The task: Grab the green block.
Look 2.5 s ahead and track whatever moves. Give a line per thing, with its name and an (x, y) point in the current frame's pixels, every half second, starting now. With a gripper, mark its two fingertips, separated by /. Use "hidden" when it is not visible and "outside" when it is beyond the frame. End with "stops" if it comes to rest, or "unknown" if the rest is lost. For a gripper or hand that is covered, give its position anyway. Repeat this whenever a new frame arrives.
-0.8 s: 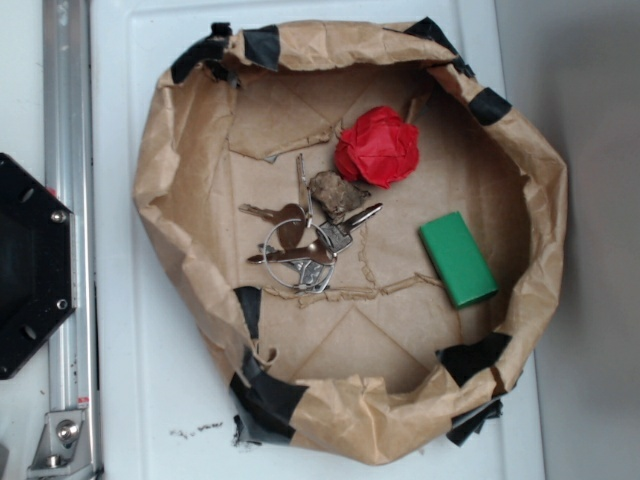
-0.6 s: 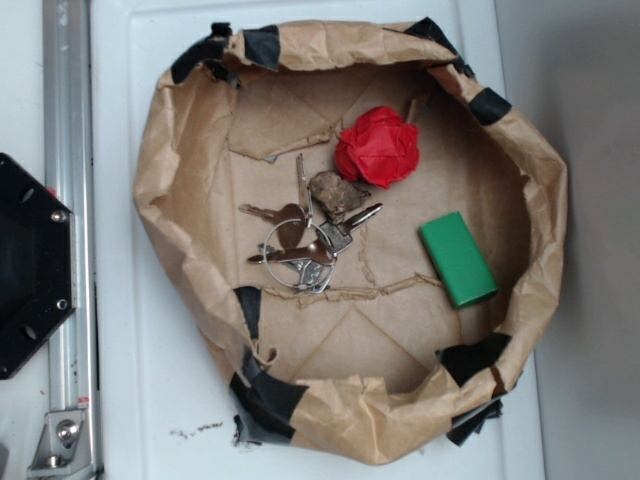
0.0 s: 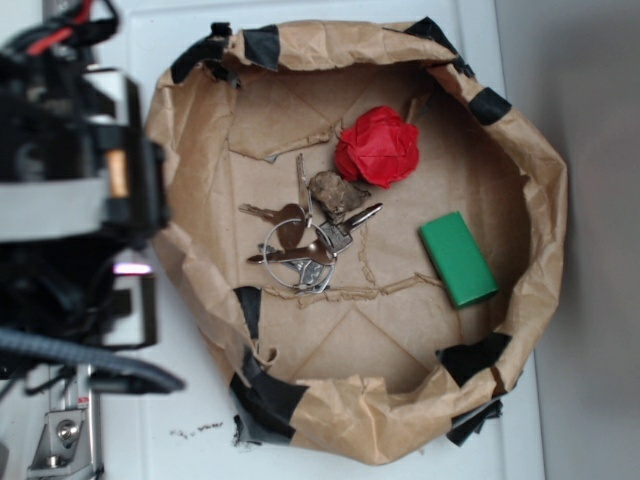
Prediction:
black robot gripper: (118, 108)/(134, 298) (335, 120)/(282, 272) (443, 146)/(360, 262) (459, 166)/(378, 281) (476, 187)/(395, 301) (489, 203)/(409, 316)

